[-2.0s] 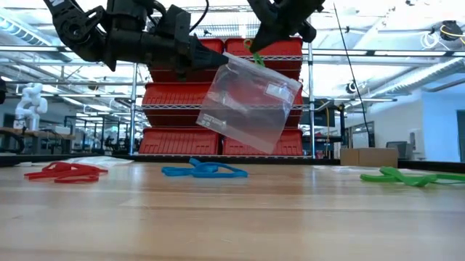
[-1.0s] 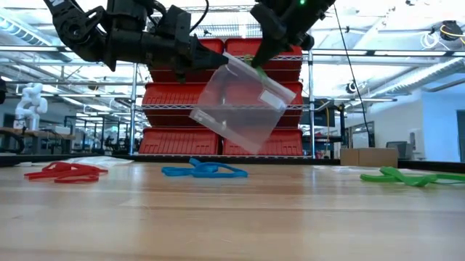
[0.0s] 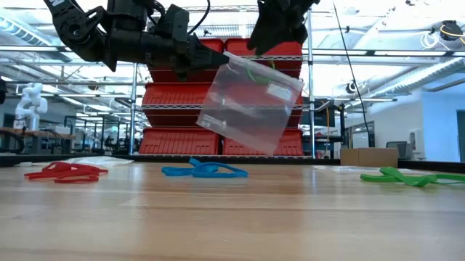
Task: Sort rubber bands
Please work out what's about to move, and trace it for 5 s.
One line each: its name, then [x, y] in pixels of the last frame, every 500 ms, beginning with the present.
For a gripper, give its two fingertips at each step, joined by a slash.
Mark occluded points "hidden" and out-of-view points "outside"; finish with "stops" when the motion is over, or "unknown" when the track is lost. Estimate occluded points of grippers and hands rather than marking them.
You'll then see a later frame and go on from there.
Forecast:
clear zip bag: [250, 102] [249, 100] [248, 91] [246, 85] [251, 87] [248, 95] stops
green rubber band: [261, 73] [256, 72] [254, 67] [251, 74] [248, 96] [244, 105] [242, 107] [242, 108] [242, 108] [242, 108] [242, 113]
green rubber band: [447, 179] [447, 179] [447, 179] [447, 179] [447, 179] [447, 179] [447, 179] [449, 178] [396, 143] [308, 85] [251, 51]
robot's left gripper: [228, 60]/[228, 60] [227, 60]/[227, 60] [224, 51]/[224, 51] [225, 46]/[225, 46] [225, 48]/[225, 48] [224, 56]/[224, 56] stops
robot's right gripper: [248, 49]/[255, 55] [281, 57]/[287, 61] [294, 78]/[300, 81] [282, 69]/[283, 70] [284, 64]/[286, 66] [370, 75]/[377, 89] [462, 153]/outside outside [406, 115]/[406, 115] [274, 45]/[274, 45] [247, 57]/[247, 57]

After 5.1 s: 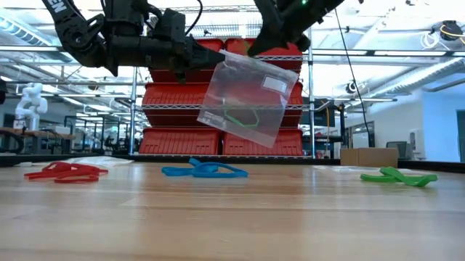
clear zip bag: [248, 98] [247, 98] [240, 98] [238, 99] [244, 98] [245, 99] [243, 103] stops
green rubber band: [242, 116] [242, 117] [233, 119] [229, 120] [240, 119] [240, 120] [239, 123] stops
green rubber band: [250, 51] [251, 49] [254, 61] [256, 68] [267, 78] [256, 111] [248, 119] stops
green rubber band: [408, 177] [408, 177] [408, 177] [408, 177] [408, 177] [408, 177] [408, 177] [407, 176] [403, 170] [363, 136] [315, 95]
robot's right gripper: [248, 54]/[248, 54] [249, 51]/[249, 51] [257, 68]/[257, 68] [252, 71]/[255, 73] [243, 46]/[248, 52] [287, 55]/[292, 59] [370, 116]/[375, 126] [393, 166]/[400, 170] [388, 170]/[389, 171] [368, 114]/[368, 114] [317, 62]/[317, 62]

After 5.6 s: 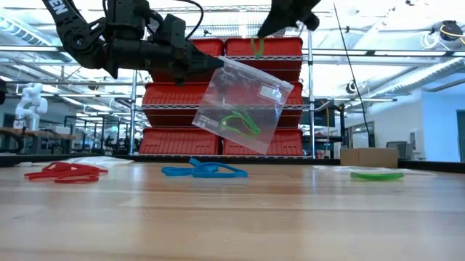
green rubber band: [239, 125] [239, 125] [234, 125] [242, 125] [241, 128] [239, 130] [237, 132] stops
green rubber band: [247, 122] [247, 122] [241, 122] [251, 123] [250, 127] [248, 129] [247, 130] stops
green rubber band: [257, 46] [254, 59] [252, 77] [248, 102] [244, 117] [242, 119] stops
green rubber band: [377, 175] [377, 175] [377, 175] [377, 175] [377, 175] [377, 175] [377, 175] [378, 175] [307, 130] [243, 58] [247, 65]
robot's right gripper: [258, 36]/[258, 36] [250, 50]/[250, 50] [249, 70]/[249, 70] [246, 65]/[252, 69] [286, 58]/[288, 64] [378, 134]/[367, 137] [383, 170]/[373, 168] [381, 188]/[373, 185] [299, 128]/[299, 128] [237, 52]/[237, 52] [247, 65]/[247, 65]

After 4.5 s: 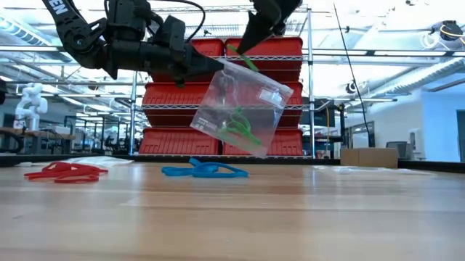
green rubber band: [240, 121] [240, 122] [240, 123] [239, 124] [238, 125] [237, 126] [235, 129] [233, 131] [231, 132] [232, 132] [237, 131]
green rubber band: [243, 58] [247, 65] [252, 71] [255, 76] [254, 77] [254, 78] [254, 89] [255, 100] [256, 107] [257, 107] [260, 109]
robot's right gripper: [237, 52]/[237, 52] [247, 65]/[247, 65] [246, 86]/[246, 86] [245, 51]/[245, 51] [241, 55]/[241, 55] [247, 74]/[247, 74] [249, 84]/[250, 84] [245, 72]/[250, 74] [274, 73]/[277, 76] [290, 89]/[294, 92] [280, 102]/[282, 103]

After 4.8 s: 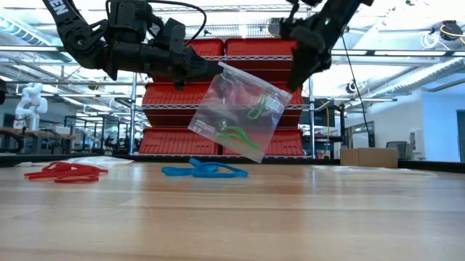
clear zip bag: [240, 112] [250, 107] [261, 102] [265, 106] [243, 134] [227, 148] [220, 163] [218, 162] [217, 161] [211, 165] [221, 163]
green rubber band: [235, 139] [247, 134] [260, 129] [267, 131] [249, 159] [240, 162] [236, 165] [235, 165] [234, 166] [228, 168] [236, 168]
green rubber band: [243, 138] [255, 134] [267, 129] [272, 133] [255, 159] [247, 162] [245, 164] [243, 164] [241, 165] [234, 167] [243, 167]
green rubber band: [232, 133] [244, 128] [256, 124] [262, 127] [246, 156] [236, 161] [232, 163] [231, 164] [230, 164] [224, 166] [234, 166]
green rubber band: [258, 107] [263, 112] [269, 117] [270, 128] [255, 156] [245, 160] [241, 163] [239, 163] [237, 163] [231, 165] [241, 165]
robot's left gripper: [222, 70]/[222, 70] [222, 73]/[222, 73] [222, 75]/[222, 74] [209, 89]/[213, 86] [193, 101]/[198, 99] [187, 107]/[193, 106] [177, 112]/[180, 109] [170, 150]/[170, 150] [178, 165]/[179, 165] [188, 154]/[188, 154] [197, 155]/[197, 155]
robot's right gripper: [286, 89]/[290, 91] [278, 94]/[278, 94] [281, 86]/[281, 87] [298, 87]/[298, 87] [257, 117]/[259, 117] [252, 97]/[257, 97] [275, 156]/[275, 156] [271, 169]/[271, 169] [256, 171]/[256, 171] [264, 152]/[265, 152] [259, 139]/[260, 140]

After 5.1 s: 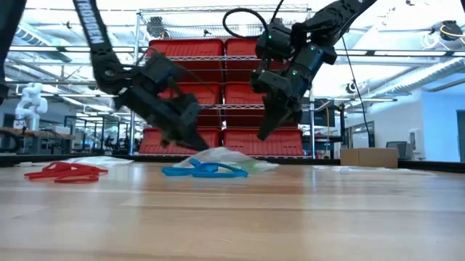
clear zip bag: [225, 162] [265, 168] [265, 168] [262, 169] [256, 169] [251, 166] [246, 163] [243, 149] [242, 116] [244, 109] [245, 109]
green rubber band: [240, 168] [263, 170] [263, 170] [259, 171] [250, 172] [245, 172] [240, 171] [236, 162] [232, 140] [234, 136] [235, 136]
green rubber band: [247, 167] [269, 169] [269, 169] [265, 170] [258, 171] [254, 171] [249, 171] [244, 161] [238, 138] [240, 134] [241, 134]
green rubber band: [238, 166] [260, 169] [260, 169] [257, 170] [250, 170] [247, 170] [243, 169] [240, 159] [237, 135] [239, 130] [240, 130]
green rubber band: [246, 165] [270, 167] [270, 167] [267, 168] [260, 169] [255, 168] [251, 168] [247, 158] [242, 134] [244, 130] [246, 130]
blue rubber band: [219, 171] [221, 172] [221, 172] [216, 173] [208, 175] [206, 176] [203, 176] stops
blue rubber band: [188, 170] [188, 170] [188, 170] [185, 169] [180, 167] stops
robot's left gripper: [209, 151]/[209, 151] [246, 137]/[246, 137] [238, 123]/[238, 123] [198, 82]/[198, 82] [194, 84]/[194, 84] [194, 90]/[194, 90] [194, 93]/[194, 92] [196, 90]/[196, 89] [204, 81]/[203, 72] [210, 88]/[209, 77] [209, 94]/[209, 87]
robot's right gripper: [258, 139]/[259, 140] [263, 140]/[270, 144] [257, 162]/[267, 169] [247, 160]/[251, 164] [255, 148]/[255, 149] [258, 156]/[259, 160] [249, 168]/[248, 169] [246, 125]/[246, 125] [255, 76]/[255, 76] stops

